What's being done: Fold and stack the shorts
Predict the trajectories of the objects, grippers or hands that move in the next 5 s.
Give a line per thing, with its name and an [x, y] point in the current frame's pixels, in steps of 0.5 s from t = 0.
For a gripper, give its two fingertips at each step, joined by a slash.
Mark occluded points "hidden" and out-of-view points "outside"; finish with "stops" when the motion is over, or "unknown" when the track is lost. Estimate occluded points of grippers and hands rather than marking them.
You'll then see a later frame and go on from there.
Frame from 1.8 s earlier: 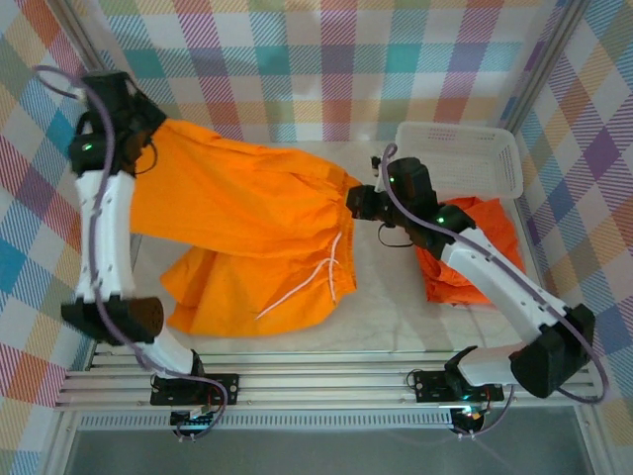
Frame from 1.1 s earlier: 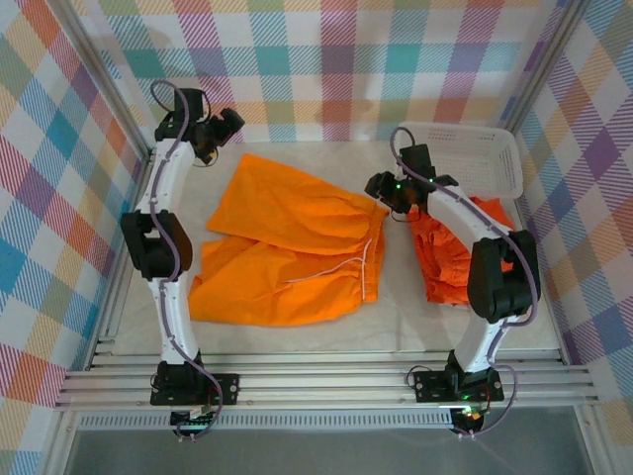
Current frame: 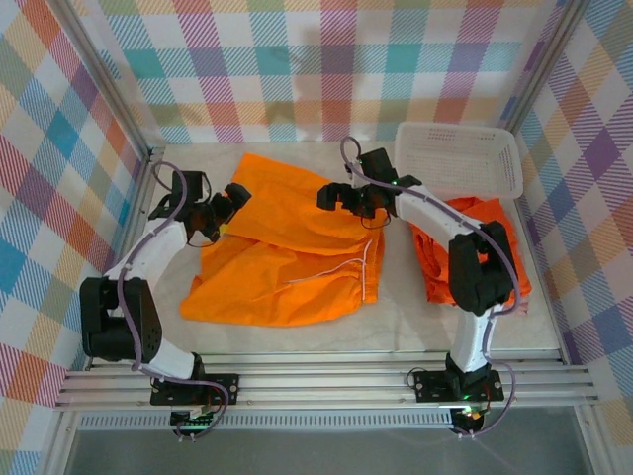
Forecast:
orange shorts with white drawstring: [288, 247] [288, 247] [288, 247] [288, 247] [292, 240] [294, 237] [294, 237] [294, 237] [293, 234] [293, 226] [289, 236]
robot's left gripper: [228, 224]/[248, 199] [244, 222]/[264, 198] [234, 243]/[255, 219] [233, 267]/[254, 243] [228, 271]/[250, 246] [200, 278]/[222, 248] [187, 314]/[211, 284] [197, 316]/[218, 293] [214, 304]/[218, 300] [199, 262]/[200, 261] [186, 285]/[212, 257]
robot's right gripper: [320, 204]/[347, 209] [307, 196]/[332, 201] [290, 197]/[315, 203] [291, 200]/[316, 206] [304, 182]/[328, 191] [304, 172]/[330, 180] [350, 233]/[379, 236] [369, 265]/[388, 270] [368, 279]/[375, 281] [370, 265]/[370, 265] [375, 268]/[375, 268]

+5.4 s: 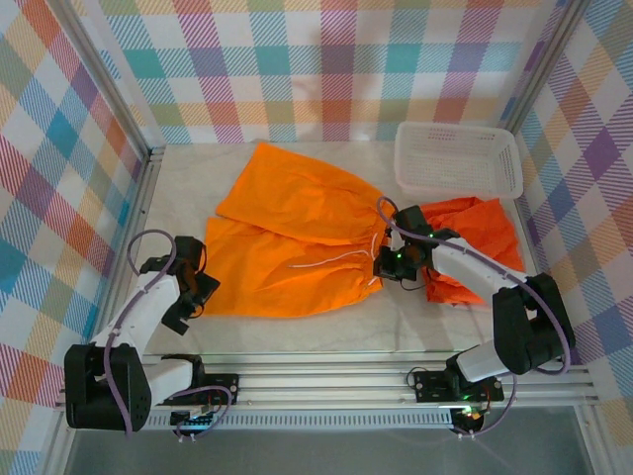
orange shorts with white drawstring: [290, 237] [290, 237] [290, 237] [290, 237] [290, 237] [289, 235] [288, 225] [275, 229] [264, 234] [265, 232] [265, 229]
robot's left gripper: [185, 324]/[207, 294] [192, 322]/[213, 294] [195, 322]/[215, 294] [201, 319]/[218, 296] [204, 316]/[214, 302] [208, 300]/[208, 300] [193, 268]/[193, 268] [163, 250]/[163, 249] [156, 247]/[157, 247] [177, 198]/[178, 197] [190, 181]/[215, 157]
robot's right gripper: [375, 273]/[377, 273] [368, 273]/[390, 279] [372, 277]/[394, 282] [368, 289]/[386, 293] [369, 292]/[379, 294] [373, 289]/[373, 289] [370, 278]/[370, 278] [363, 266]/[363, 266] [364, 257]/[365, 257] [364, 217]/[365, 217] [362, 191]/[380, 202]

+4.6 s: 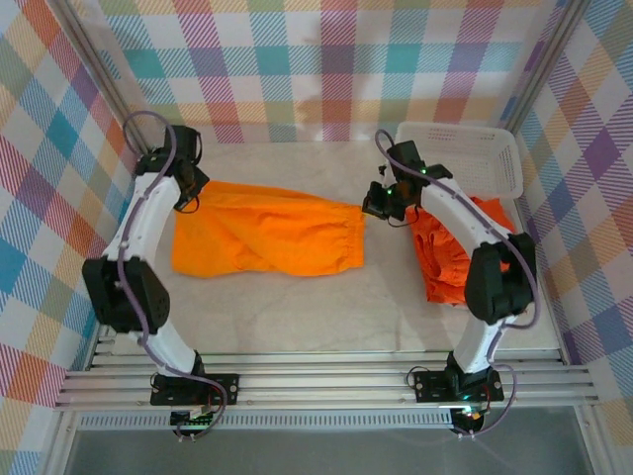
orange shorts with white drawstring: [265, 231] [265, 229] [265, 230] [267, 238] [271, 246] [271, 247] [272, 247] [283, 246] [310, 241] [337, 236] [339, 238]
robot's left gripper: [185, 192]/[185, 192] [189, 182]/[213, 155] [222, 240]/[244, 214] [228, 267]/[250, 243] [223, 263]/[246, 239] [220, 257]/[243, 235] [219, 258]/[242, 236] [218, 259]/[241, 236] [214, 254]/[238, 233] [235, 255]/[259, 235] [271, 259]/[284, 249]
robot's right gripper: [366, 211]/[366, 212] [356, 191]/[376, 201] [324, 221]/[346, 231] [331, 251]/[354, 261] [346, 249]/[376, 257] [358, 247]/[387, 252] [349, 243]/[373, 249] [358, 246]/[365, 247] [384, 237]/[386, 237] [414, 208]/[416, 207] [389, 193]/[391, 192]

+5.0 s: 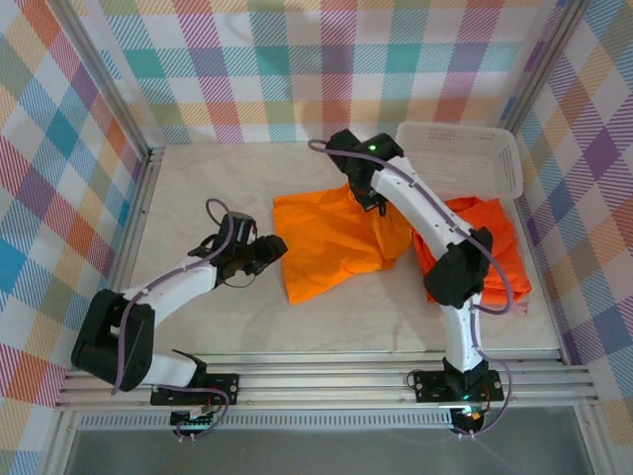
orange shorts with white drawstring: [338, 238] [328, 242] [328, 249] [325, 254] [323, 258] [323, 260] [323, 261] [325, 263] [327, 265] stops
robot's left gripper: [273, 259]/[285, 250] [287, 274]/[294, 269] [323, 287]/[331, 283] [332, 290]/[341, 285] [324, 290]/[341, 281] [284, 279]/[308, 262] [250, 257]/[271, 236] [301, 233]/[319, 209] [289, 245]/[307, 221] [311, 235]/[329, 215] [304, 284]/[325, 264]
robot's right gripper: [387, 194]/[389, 193] [363, 205]/[365, 205] [359, 211]/[360, 210] [339, 226]/[341, 225] [324, 247]/[326, 246] [296, 254]/[310, 253] [281, 236]/[304, 245] [328, 228]/[352, 242] [334, 258]/[356, 274] [346, 236]/[373, 247] [366, 247]/[394, 257]

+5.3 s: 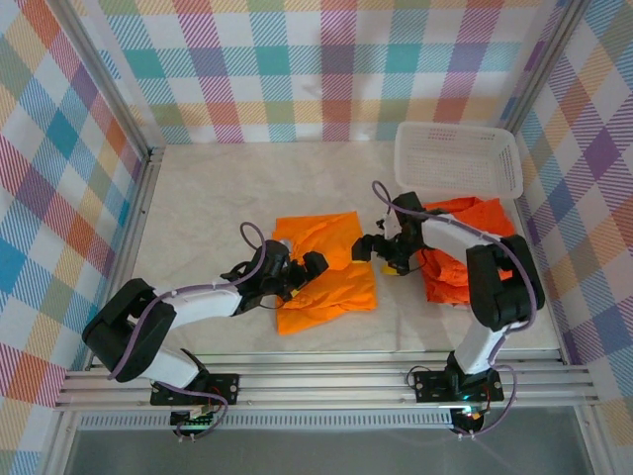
orange shorts with white drawstring: [324, 270] [321, 272] [318, 274] [348, 262] [386, 259] [413, 237] [441, 221] [459, 230] [468, 235] [464, 241] [460, 247]
robot's left gripper: [303, 284]/[325, 266] [300, 284]/[322, 267] [289, 280]/[311, 261] [273, 266]/[295, 247] [278, 267]/[299, 249] [279, 266]/[300, 248] [279, 268]/[301, 250] [282, 268]/[303, 249] [274, 267]/[298, 249] [262, 261]/[288, 244] [245, 257]/[274, 242]
robot's right gripper: [354, 261]/[380, 271] [344, 265]/[363, 270] [347, 270]/[348, 270] [375, 249]/[376, 249] [406, 237]/[407, 236] [422, 216]/[424, 216] [469, 201]/[470, 201] [502, 215]/[504, 215] [503, 208]/[541, 206] [417, 231]/[439, 252] [415, 231]/[435, 253]

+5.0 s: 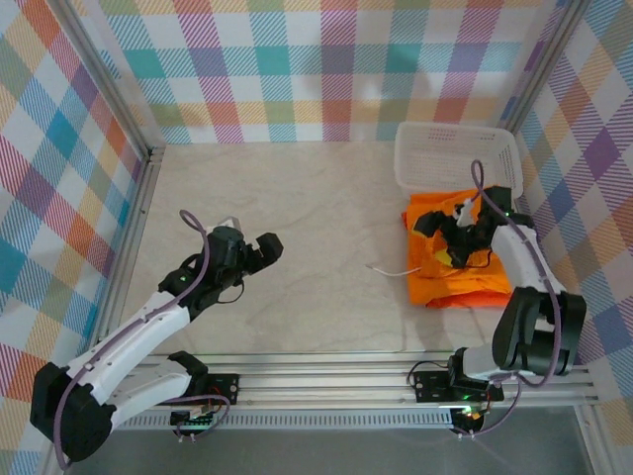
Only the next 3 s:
robot's left gripper: [246, 258]/[275, 242] [230, 250]/[260, 235] [211, 245]/[245, 232] [180, 251]/[216, 238] [177, 250]/[211, 237] [192, 242]/[226, 235] [193, 238]/[227, 231]
robot's right gripper: [415, 232]/[435, 254] [416, 190]/[432, 213] [417, 192]/[433, 216] [429, 224]/[456, 234] [414, 233]/[445, 231] [415, 227]/[447, 226] [415, 227]/[447, 226]

